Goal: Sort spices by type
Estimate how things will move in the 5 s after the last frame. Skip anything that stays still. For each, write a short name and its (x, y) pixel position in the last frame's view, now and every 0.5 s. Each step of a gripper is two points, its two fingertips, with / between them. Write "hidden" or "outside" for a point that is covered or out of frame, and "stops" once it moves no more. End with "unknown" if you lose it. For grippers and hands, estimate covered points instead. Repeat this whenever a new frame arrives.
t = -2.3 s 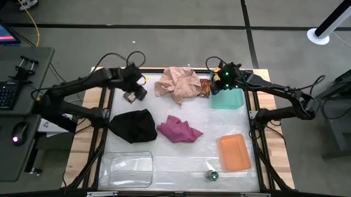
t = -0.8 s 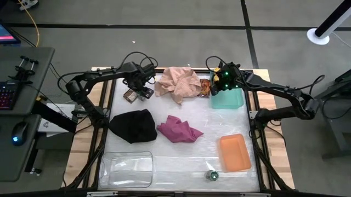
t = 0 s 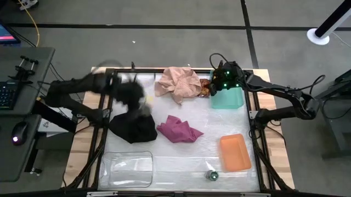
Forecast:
green-lidded spice jar: (144, 111) (122, 150) hidden hidden hidden (114, 163) stops
robot's left gripper: (139, 103)/(140, 109) (117, 151)/(116, 158) (113, 156)/(112, 163) (111, 156)/(110, 166) (112, 149)/(112, 163) (152, 136)/(150, 149) (203, 148)/(200, 161) (210, 160)/(207, 173) (214, 170)/(209, 182) stops
robot's right gripper: (203, 87)/(203, 87) (195, 105)/(195, 105) (195, 111)/(195, 111) (195, 111)/(195, 111) (197, 110)/(197, 110) (205, 115)/(205, 115) (208, 115)/(208, 115) stops

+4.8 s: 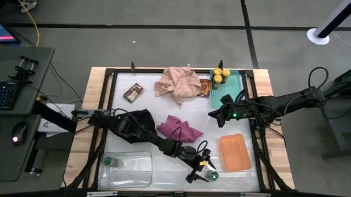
green-lidded spice jar: (212, 175) (213, 175) (216, 177) (217, 177) (217, 177) (216, 177) (207, 174) (204, 174) (203, 174) (204, 171) (204, 168)
robot's left gripper: (216, 170)/(209, 181) (216, 169)/(211, 178) (214, 172)/(213, 174) (206, 159)/(206, 159) (204, 166)/(204, 166) (202, 174)/(202, 174) (199, 174)/(197, 180) (200, 166)/(199, 180) (201, 165)/(200, 179) (205, 164)/(200, 177) (205, 159)/(200, 171)
robot's right gripper: (208, 114)/(208, 114) (208, 113)/(208, 113) (208, 113)/(208, 113) (221, 150)/(221, 150) (233, 185)/(233, 185) (223, 181)/(223, 181) (212, 173)/(212, 173) (207, 171)/(207, 171) (209, 166)/(209, 166) (213, 159)/(213, 159) (210, 176)/(210, 176)

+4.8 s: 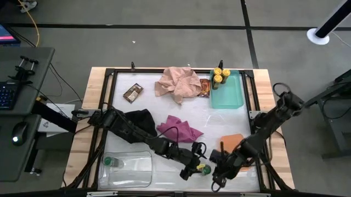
green-lidded spice jar: (205, 170) (203, 166) (202, 163) (201, 162) (200, 159) (189, 153) (160, 159) (136, 166) (129, 166) (127, 160) (123, 160)
robot's left gripper: (207, 159)/(201, 171) (203, 161)/(197, 172) (203, 156)/(200, 169) (202, 156)/(200, 169) (199, 150)/(200, 163) (197, 149)/(197, 155) (161, 156)/(160, 164) (129, 158)/(131, 165) (129, 162)/(131, 168) (127, 156)/(128, 162) (125, 155)/(124, 166)
robot's right gripper: (213, 175)/(213, 175) (211, 170)/(211, 170) (206, 165)/(206, 165) (204, 166)/(204, 166) (204, 165)/(204, 165) (208, 156)/(208, 156) (210, 144)/(210, 144) (209, 141)/(209, 141) (203, 138)/(203, 138) stops

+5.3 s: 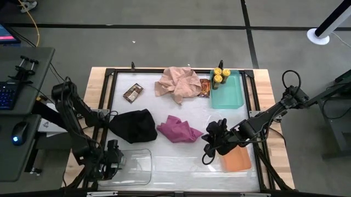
dark brown spice packet: (133, 93) (133, 93) (133, 93) (133, 93) (132, 93) (132, 92) (158, 98) (184, 110) (212, 132) (231, 142) (233, 148)
robot's left gripper: (124, 155)/(122, 168) (128, 149)/(126, 161) (143, 111)/(148, 120) (130, 89)/(139, 94) (131, 90)/(139, 94) (136, 91)/(136, 91) (156, 88)/(156, 88) (184, 117)/(184, 117) (211, 140)/(211, 140) (232, 142)/(232, 142) (233, 145)/(234, 151)
robot's right gripper: (202, 138)/(202, 138) (202, 137)/(202, 137) (198, 127)/(198, 127) (196, 111)/(196, 111) (197, 101)/(197, 101) (197, 99)/(197, 99) (198, 108)/(198, 108) (219, 126)/(219, 126) (243, 147)/(243, 147) (243, 144)/(243, 144) (243, 143)/(243, 143)

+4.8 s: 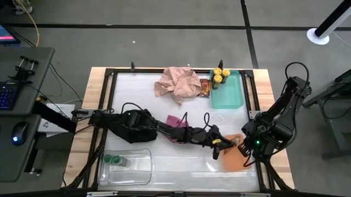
dark brown spice packet: (233, 144) (233, 154) stops
orange spice packet: (203, 88) (203, 88) (203, 88) (204, 88) (204, 90) (203, 102) (203, 113) (202, 131) (201, 135) stops
robot's left gripper: (233, 144)/(233, 146) (232, 145)/(231, 154) (210, 88)/(211, 94) (200, 91)/(201, 91) (205, 89)/(205, 89) (202, 94)/(202, 94) (197, 116)/(197, 116) (200, 133)/(200, 133) (189, 112)/(189, 112) (166, 110)/(166, 110) (159, 112)/(159, 112)
robot's right gripper: (243, 143)/(243, 143) (244, 142)/(244, 142) (231, 130)/(231, 130) (222, 117)/(222, 117) (219, 112)/(219, 112) (219, 113)/(219, 113) (219, 114)/(219, 114) (220, 117)/(220, 117) (207, 125)/(208, 123) (205, 131)/(211, 125) (201, 132)/(205, 129)

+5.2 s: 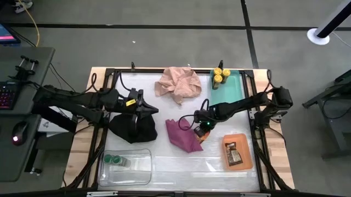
orange spice packet: (201, 135) (216, 144) (231, 153) (237, 157) stops
robot's left gripper: (159, 110)/(159, 110) (160, 101)/(160, 101) (160, 101)/(160, 101) (159, 99)/(159, 99) (143, 97)/(143, 97) (135, 104)/(135, 104) (138, 107)/(138, 107) stops
robot's right gripper: (203, 130)/(203, 130) (234, 129)/(234, 129) (236, 148)/(236, 146) (238, 154)/(239, 144) (221, 134)/(227, 125) (216, 124)/(223, 117) (219, 124)/(220, 124) (207, 103)/(207, 103) (214, 111)/(214, 111) (214, 112)/(214, 112) (217, 114)/(217, 114)

